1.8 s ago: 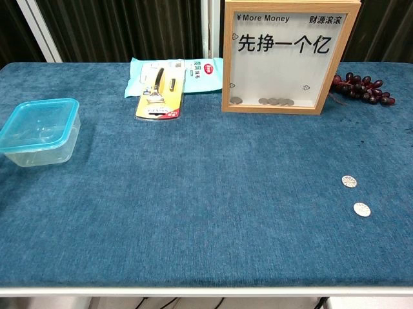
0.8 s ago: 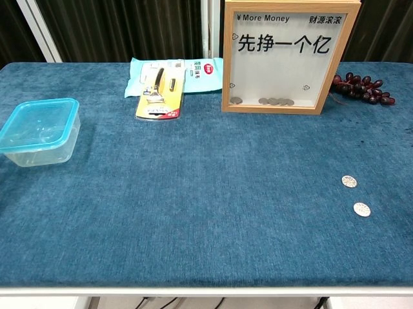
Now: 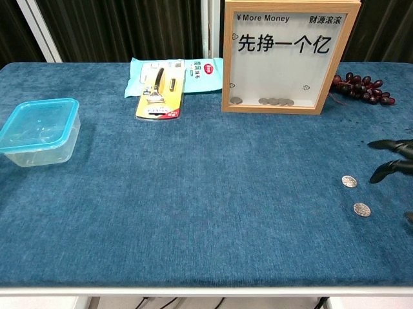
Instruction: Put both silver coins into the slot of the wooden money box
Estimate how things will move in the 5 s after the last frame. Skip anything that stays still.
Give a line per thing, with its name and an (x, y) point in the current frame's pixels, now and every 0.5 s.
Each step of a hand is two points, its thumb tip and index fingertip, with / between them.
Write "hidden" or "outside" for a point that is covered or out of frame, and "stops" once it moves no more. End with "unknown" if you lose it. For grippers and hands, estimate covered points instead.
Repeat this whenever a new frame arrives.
silver coin: (362, 209) (362, 209) (362, 209) (362, 209) (366, 210) (373, 213) (372, 213) (371, 212) (375, 140) (379, 69) hidden
black and silver robot hand: (406, 216)/(372, 181) (390, 227)/(357, 194) (389, 230)/(357, 199) (386, 230)/(356, 204) (382, 226)/(359, 208) (376, 218)/(368, 212) (371, 216)/(360, 206) (371, 214)/(366, 209) (376, 143)/(373, 139) (381, 71)/(377, 68) outside

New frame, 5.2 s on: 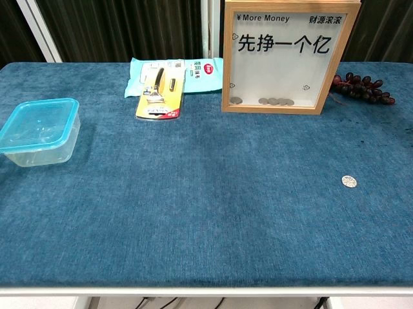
black and silver robot hand: outside outside outside (300, 1)/(303, 0) outside (378, 62)/(374, 3) (410, 178)/(374, 127) (390, 192)/(356, 161) (372, 194)/(341, 165) (365, 192)/(340, 170) (366, 192)/(344, 175)

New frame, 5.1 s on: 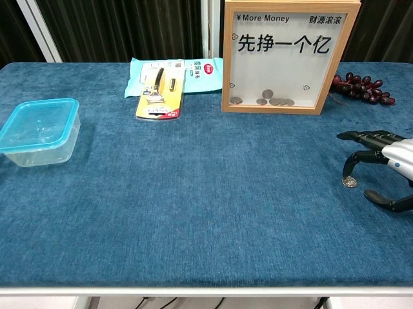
silver coin: (349, 182) (349, 181) (353, 182) (357, 184) (355, 180) (358, 184) (367, 140) (378, 79) hidden hidden hidden
black and silver robot hand: (366, 192)/(345, 176) (365, 192)/(345, 179) (362, 190)/(350, 181) (360, 187)/(354, 183) (363, 186)/(352, 180) (362, 186)/(355, 182) (370, 140)/(366, 138) (381, 79)/(376, 77) outside outside outside

